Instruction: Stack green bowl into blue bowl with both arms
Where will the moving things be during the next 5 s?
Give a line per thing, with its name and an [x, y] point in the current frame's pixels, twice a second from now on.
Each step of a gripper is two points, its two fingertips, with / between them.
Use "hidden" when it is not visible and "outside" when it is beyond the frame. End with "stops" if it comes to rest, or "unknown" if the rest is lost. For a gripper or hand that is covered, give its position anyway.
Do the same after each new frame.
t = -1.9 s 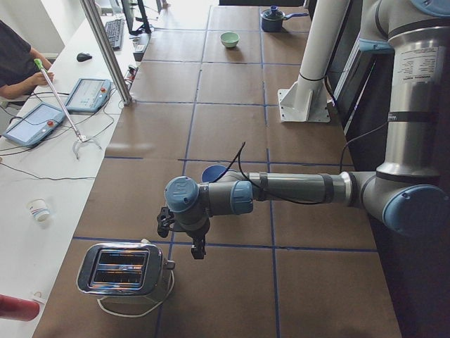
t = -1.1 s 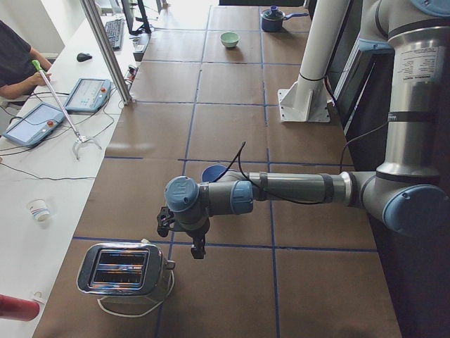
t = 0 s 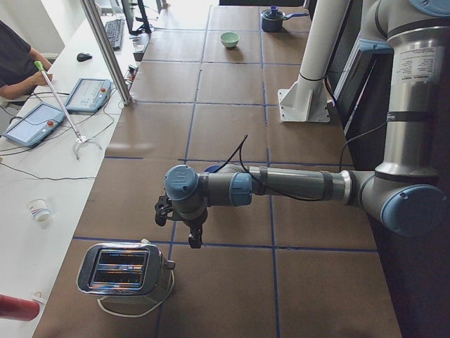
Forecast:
blue bowl: [214, 175] hidden hidden hidden hidden [196, 132] [208, 119] [221, 104] [228, 98] stops
robot's left gripper: [200, 238]/[202, 213] [201, 208]/[200, 187] [212, 201]/[210, 181] [216, 200]/[215, 184] [215, 185]/[215, 184] [204, 150]/[204, 149] [213, 114]/[213, 114] [228, 105]/[228, 105] [232, 109]/[230, 104] [225, 108]/[219, 95] [223, 108]/[219, 94]
robot's right gripper: [230, 3]/outside [229, 2]/outside [229, 2]/outside [229, 2]/outside [229, 2]/outside [226, 1]/outside [227, 2]/outside [227, 2]/outside [226, 2]/outside [225, 5]/[225, 1] [227, 19]/[228, 15]

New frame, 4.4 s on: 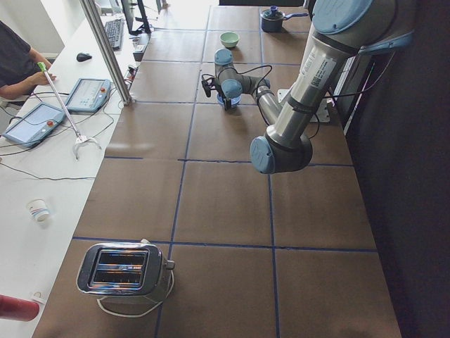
green bowl: [229, 39] [229, 39] [229, 39] [229, 40] [224, 40] [219, 41] [214, 46] [211, 64] [218, 76] [226, 87] [229, 91]
robot's left gripper: [226, 109]/[220, 96] [223, 108]/[219, 94] [222, 113]/[218, 99] [222, 118]/[219, 103] [222, 120]/[219, 105] [223, 121]/[219, 106] [222, 123]/[218, 109] [213, 138]/[211, 123] [203, 164]/[205, 149] [199, 172]/[202, 156] [199, 172]/[202, 157]
robot's right gripper: [226, 4]/outside [226, 16]/[227, 13] [230, 31]/[231, 27] [232, 38]/[233, 35] [231, 39]/[231, 38] [228, 38]/[228, 38] [217, 44]/[217, 44] [214, 62]/[214, 62] [220, 77]/[220, 77] [229, 83]/[230, 83] [232, 85]/[232, 85]

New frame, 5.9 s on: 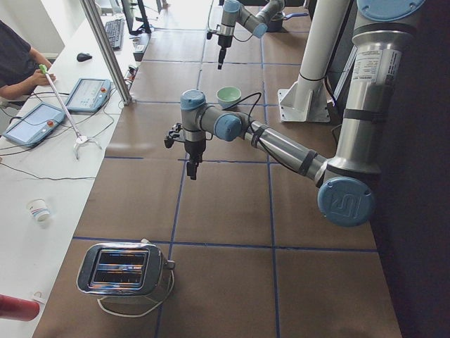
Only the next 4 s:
robot's left gripper: [194, 180]/[200, 164] [189, 205]/[197, 185] [189, 245]/[197, 221] [192, 262]/[199, 236] [191, 261]/[198, 235] [195, 255]/[199, 229] [197, 256]/[201, 230] stops
robot's right gripper: [221, 70]/[223, 66] [217, 48]/[216, 43] [219, 26]/[216, 20] [223, 16]/[221, 11] [225, 14]/[224, 8] [228, 8]/[227, 3] [230, 4]/outside stops

